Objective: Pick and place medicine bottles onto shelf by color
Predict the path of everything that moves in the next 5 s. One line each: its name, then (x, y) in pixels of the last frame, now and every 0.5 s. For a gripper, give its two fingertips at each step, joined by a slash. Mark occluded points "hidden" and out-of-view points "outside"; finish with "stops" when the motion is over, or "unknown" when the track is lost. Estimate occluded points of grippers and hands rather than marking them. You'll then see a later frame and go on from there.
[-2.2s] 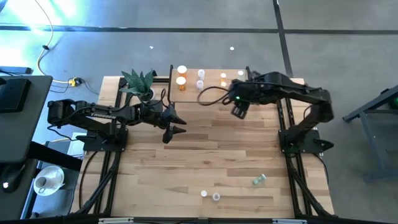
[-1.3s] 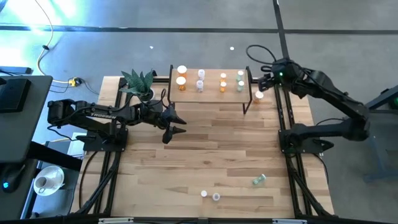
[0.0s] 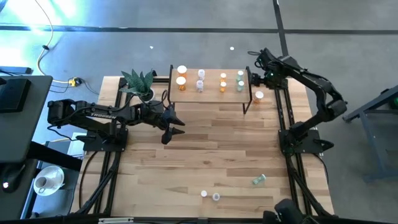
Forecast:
robot's right gripper: (257, 87)/(269, 89) (255, 89)/(266, 92) (253, 89)/(263, 92) (257, 87)/(267, 92) (257, 86)/(265, 93) (253, 86)/(261, 93) (257, 89)/(266, 96) (256, 88)/(265, 95) (255, 91)/(264, 97) stops

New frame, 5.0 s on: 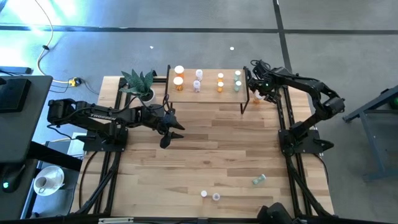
large orange bottle with white cap: (258, 97) (258, 97) (258, 97) (261, 96) (266, 89) (263, 84) (250, 88) (226, 111) hidden hidden (223, 136)
robot's right gripper: (254, 94)/(263, 100) (255, 94)/(262, 99) (255, 95)/(262, 99) (258, 95)/(265, 99) (262, 87)/(269, 92) (265, 82)/(270, 85) (252, 88)/(257, 88) (224, 117)/(230, 114) (220, 130)/(226, 126) (220, 138)/(226, 133) (221, 139)/(226, 134)

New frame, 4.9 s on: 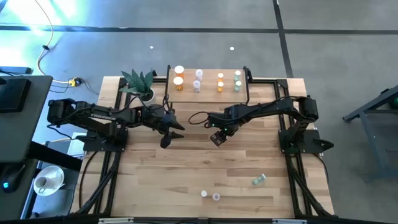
robot's left gripper: (184, 130)/(184, 137) (184, 130)/(184, 137) (184, 130)/(184, 137) (183, 122)/(184, 130) (187, 116)/(189, 124) (199, 111)/(200, 122) (211, 122)/(211, 133) (221, 131)/(221, 142) (225, 132)/(224, 142) stops
robot's right gripper: (221, 139)/(226, 135) (220, 140)/(227, 134) (222, 133)/(228, 125) (228, 126)/(234, 116) (241, 123)/(249, 113) (247, 123)/(255, 115) (238, 127)/(243, 117) (237, 131)/(242, 121) stops

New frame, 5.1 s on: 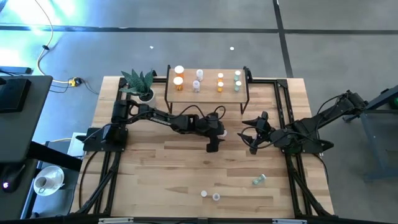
robot's left gripper: (224, 130)/(224, 140) (223, 128)/(224, 138) (220, 130)/(220, 139) (209, 125)/(209, 135) (195, 127)/(196, 137) (191, 127)/(191, 137) (190, 132)/(189, 143) (189, 133)/(189, 143) (189, 133)/(189, 143) (192, 132)/(192, 142) (192, 136)/(190, 148)
robot's right gripper: (237, 133)/(241, 123) (237, 133)/(241, 123) (237, 134)/(241, 123) (235, 131)/(239, 122) (230, 124)/(236, 116) (225, 132)/(234, 128) (217, 141)/(226, 137) (218, 143)/(227, 139) (219, 143)/(224, 140) (217, 140)/(221, 135) (218, 135)/(222, 129)

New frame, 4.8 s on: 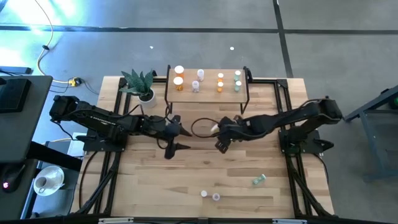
large orange bottle with white cap: (218, 131) (213, 133) (207, 135) (201, 137) (196, 135) (193, 133) stops
robot's left gripper: (192, 136)/(191, 147) (196, 131)/(194, 145) (198, 126)/(196, 141) stops
robot's right gripper: (217, 137)/(221, 131) (216, 132)/(219, 126) (208, 141)/(208, 132) (200, 143)/(199, 134) (193, 141)/(193, 133) (192, 139)/(192, 130) stops

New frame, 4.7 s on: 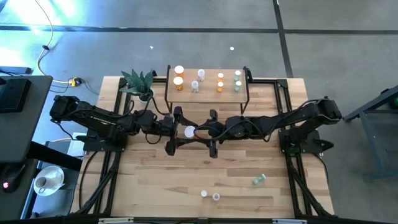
large orange bottle with white cap: (193, 133) (193, 132) (193, 132) (193, 132) (195, 131) (195, 130) (194, 130) (193, 128) (192, 121) (181, 105) (177, 100)
robot's left gripper: (198, 126)/(196, 140) (198, 126)/(196, 139) (198, 127)/(196, 140) (198, 125)/(197, 138) (198, 124)/(196, 138) (197, 121)/(196, 135) (197, 124)/(196, 134) (197, 124)/(196, 134) (196, 116)/(197, 125) (181, 100)/(187, 105) (175, 94)/(182, 96)
robot's right gripper: (192, 139)/(192, 130) (192, 138)/(192, 129) (192, 137)/(192, 129) (192, 137)/(192, 129) (193, 138)/(194, 130) (192, 137)/(192, 129) (192, 137)/(192, 128) (192, 135)/(193, 125) (202, 127)/(205, 114) (210, 123)/(213, 109) (210, 120)/(213, 107)

